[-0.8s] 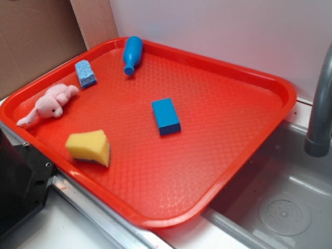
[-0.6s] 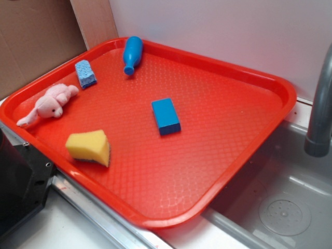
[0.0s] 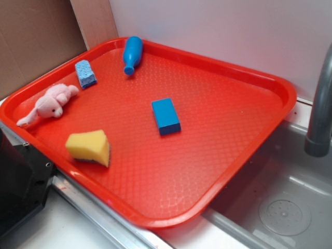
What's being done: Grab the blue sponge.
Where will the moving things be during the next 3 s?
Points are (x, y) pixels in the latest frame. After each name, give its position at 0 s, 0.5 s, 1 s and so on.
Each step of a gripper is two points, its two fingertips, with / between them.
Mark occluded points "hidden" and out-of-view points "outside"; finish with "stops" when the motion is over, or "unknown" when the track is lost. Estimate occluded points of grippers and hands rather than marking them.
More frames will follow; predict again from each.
blue sponge: (86, 74) (86, 74) (86, 74) (86, 74) (83, 66) (80, 57) (78, 51)
robot's right gripper: outside (32, 16)/(74, 3) (52, 43)/(86, 29) (60, 68)/(91, 54) (70, 79)/(90, 69) (67, 73)/(87, 64) (70, 39)/(93, 32)

